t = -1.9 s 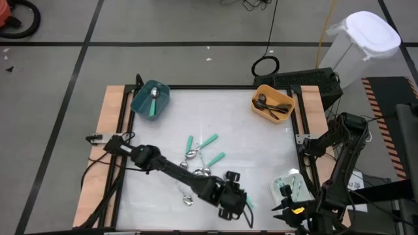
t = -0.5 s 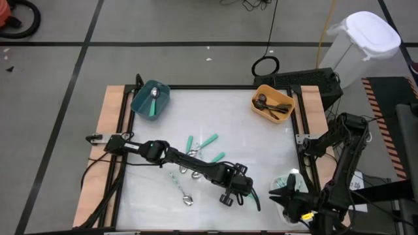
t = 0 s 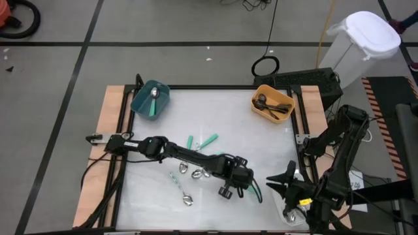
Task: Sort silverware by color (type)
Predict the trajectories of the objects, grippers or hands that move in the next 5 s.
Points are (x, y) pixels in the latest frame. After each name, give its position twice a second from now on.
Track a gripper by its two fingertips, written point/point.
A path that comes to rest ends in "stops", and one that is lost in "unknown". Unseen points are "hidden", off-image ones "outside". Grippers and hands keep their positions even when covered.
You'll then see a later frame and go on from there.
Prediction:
green-handled spoon: (239, 182) (239, 166) hidden (214, 135) (197, 125) (169, 103) (156, 94) (153, 97) (151, 100) stops
robot's left gripper: (238, 180)/(238, 181) (234, 164)/(234, 165) (222, 139)/(221, 140) (214, 124)/(214, 125) (197, 126)/(198, 127) (169, 103)/(170, 104) (149, 94)/(150, 95) (144, 94)/(146, 95) (144, 93)/(149, 95) (165, 108)/(170, 111) (177, 129)/(181, 133)
robot's right gripper: (266, 183)/(267, 178) (268, 180)/(268, 175) (269, 183)/(269, 178) (273, 189)/(273, 184) (275, 192)/(274, 187) (268, 178)/(269, 174) (264, 173)/(265, 169) (264, 174)/(265, 169) (264, 174)/(265, 169) (254, 165)/(254, 160) (235, 168)/(233, 164)

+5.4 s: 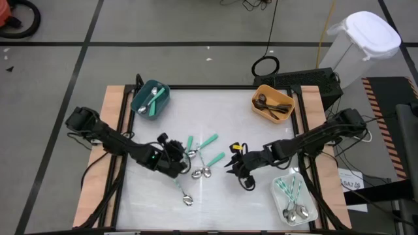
spoon with patterned handle: (182, 189) (182, 189) (182, 189) (187, 189) (201, 187) (214, 184) (222, 185) (225, 186) (228, 184) (235, 180) (245, 179)
robot's left gripper: (183, 143)/(186, 147) (181, 173)/(180, 179) (180, 183)/(178, 189) (180, 187)/(180, 188) (201, 185)/(201, 185) (217, 182)/(217, 183) (229, 184)/(229, 185) (233, 183)/(233, 184) (233, 181)/(234, 185) (224, 171)/(228, 181) (219, 165)/(224, 174)
robot's right gripper: (226, 171)/(224, 166) (228, 181)/(227, 177) (233, 191)/(231, 187) (235, 194)/(232, 190) (237, 194)/(236, 189) (235, 194)/(233, 188) (231, 190)/(230, 182) (227, 188)/(226, 177) (227, 182)/(226, 181) (228, 181)/(228, 179) (242, 179)/(242, 178)

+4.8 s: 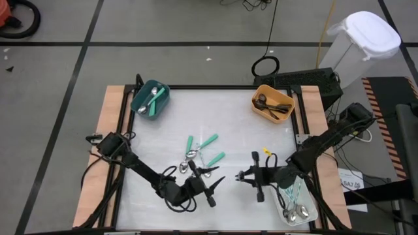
spoon with patterned handle: (240, 178) (253, 181) (273, 187) (284, 192) (283, 196) stops
robot's left gripper: (220, 167)/(225, 177) (219, 162)/(225, 171) (224, 161)/(229, 169) (210, 143)/(216, 150) (199, 138)/(205, 144) (192, 137)/(198, 143) (185, 136)/(191, 142) (184, 138)/(191, 143) (188, 137)/(194, 141) (188, 140)/(192, 143) (190, 133)/(192, 135)
robot's right gripper: (235, 178)/(235, 177) (253, 185)/(253, 184) (278, 197)/(278, 195) (295, 201)/(295, 199) (299, 203)/(299, 200) (300, 211)/(300, 203) (289, 209)/(287, 201) (288, 207)/(286, 199) (288, 207)/(286, 199) (288, 207)/(286, 199) (285, 203)/(283, 196)

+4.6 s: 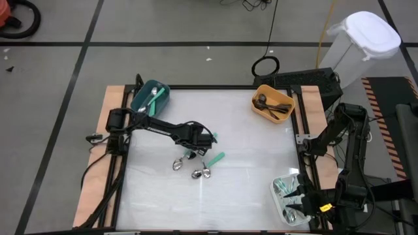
green-handled spoon: (186, 153) hidden hidden hidden hidden hidden hidden hidden (154, 95) stops
robot's left gripper: (189, 141)/(191, 142) (189, 128)/(191, 130) (184, 101)/(186, 103) (173, 83)/(174, 85) (158, 79)/(161, 80) (154, 83)/(157, 85) (154, 81)/(157, 83) (153, 82)/(158, 84) (160, 88)/(168, 92) (176, 104)/(184, 109) (198, 126)/(204, 132)
robot's right gripper: (287, 206)/(285, 198) (284, 202)/(283, 195) (282, 196)/(281, 189) (277, 186)/(277, 180) (277, 186)/(277, 179) (276, 184)/(276, 177) stops

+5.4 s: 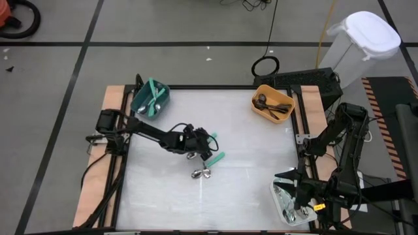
green-handled spoon: (202, 146) (202, 146) (201, 147) (204, 144) (201, 141) (199, 142) (191, 136) (176, 125) (161, 116) hidden (155, 103)
robot's left gripper: (205, 135)/(210, 142) (206, 138)/(210, 145) (208, 141)/(209, 143) (208, 136)/(210, 138) (207, 133)/(208, 135) (204, 135)/(206, 137) (197, 129)/(199, 131) (183, 120)/(186, 121) (164, 104)/(166, 105) (155, 86)/(157, 87) (157, 85)/(159, 86)
robot's right gripper: (275, 183)/(275, 176) (275, 183)/(275, 176) (272, 180)/(273, 173) (266, 173)/(268, 166) (255, 177)/(256, 170) (244, 179)/(243, 173) (230, 171)/(227, 165) (220, 167)/(217, 161) (216, 162)/(214, 156) stops

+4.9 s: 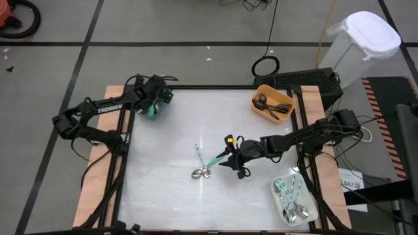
spoon with patterned handle: (203, 161) (203, 161) (203, 161) (203, 161) (203, 161) (203, 161) (203, 161) (204, 160) (208, 165) (216, 174) (223, 179)
robot's left gripper: (157, 83)/(159, 84) (155, 90)/(157, 92) (154, 94)/(160, 97) (172, 113)/(177, 116) (188, 139)/(187, 145) (199, 148)/(196, 153) (202, 155)/(197, 159) (198, 158)/(198, 158) (202, 158)/(201, 158) (216, 172)/(216, 173) (227, 176)/(227, 176)
robot's right gripper: (218, 163)/(216, 156) (218, 163)/(216, 156) (218, 162)/(216, 157) (212, 157)/(209, 151) (220, 172)/(216, 166) (226, 182)/(222, 176) (229, 189)/(226, 183) (229, 188)/(225, 182) (231, 181)/(229, 174) (239, 181)/(237, 174) (233, 179)/(232, 171)

